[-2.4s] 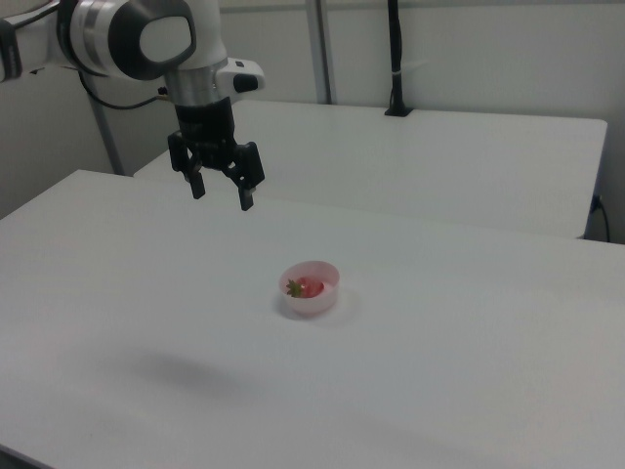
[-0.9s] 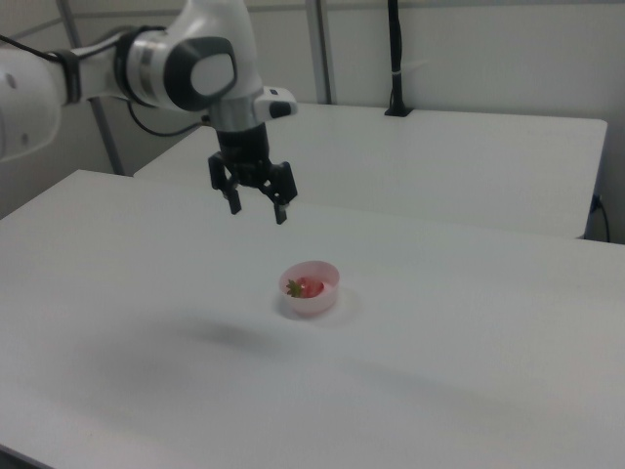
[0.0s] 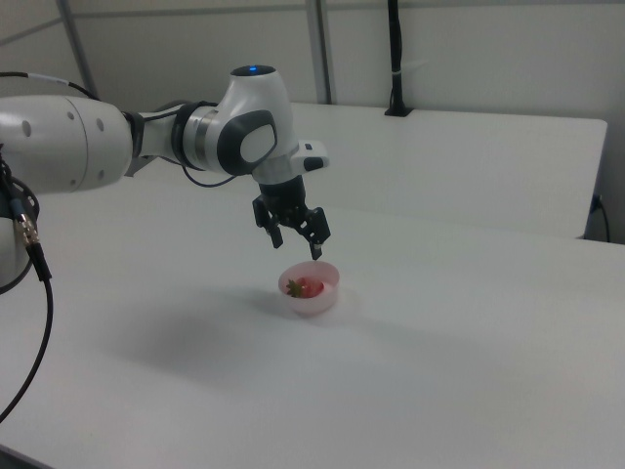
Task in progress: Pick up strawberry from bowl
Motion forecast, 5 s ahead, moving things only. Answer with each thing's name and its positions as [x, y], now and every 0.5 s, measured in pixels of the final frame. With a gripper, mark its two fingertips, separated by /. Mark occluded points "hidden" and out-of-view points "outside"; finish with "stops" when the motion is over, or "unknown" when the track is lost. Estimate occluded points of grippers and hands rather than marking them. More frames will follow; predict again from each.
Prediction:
gripper: [317, 257]/[282, 247] [321, 270]/[288, 261] [323, 281]/[293, 272] [325, 291]/[296, 283] [321, 294]/[300, 288] [321, 290]/[302, 285] [318, 255]/[298, 250] [316, 276]/[294, 271] [319, 291]/[290, 286] [317, 298]/[293, 294] [316, 294]/[296, 290]

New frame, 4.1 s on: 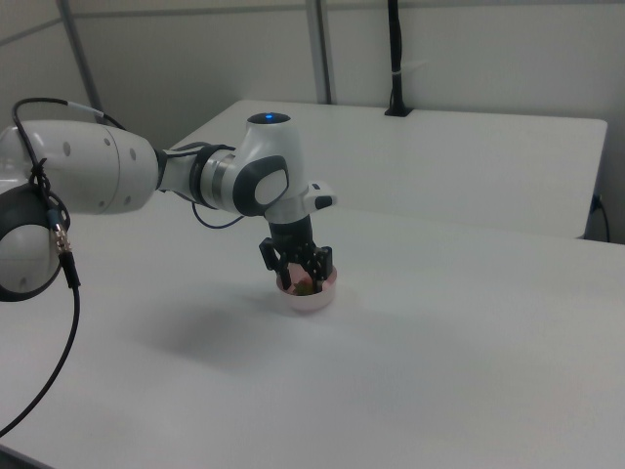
red strawberry: [307, 287] [306, 281] [305, 275] [303, 281] [302, 287] [301, 287] [300, 286] [301, 272] [302, 258] [319, 262] [363, 297]
gripper: [319, 294]/[290, 288] [316, 298]/[294, 294] [317, 290]/[297, 287] [314, 266]/[298, 263] [320, 274]/[289, 268] [322, 291]/[285, 283] [315, 299]/[292, 295] [312, 298]/[295, 295] [315, 278]/[299, 275] [320, 257]/[303, 254] [381, 296]/[362, 292]

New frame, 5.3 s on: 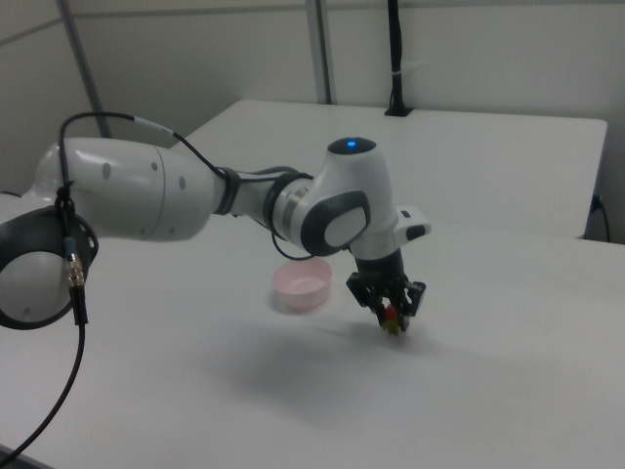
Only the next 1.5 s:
red strawberry: [392, 320] [398, 323] [404, 326] [410, 329]
gripper: [405, 327]/[386, 324] [425, 340]/[398, 336] [409, 287]/[363, 278] [276, 208]/[232, 202]

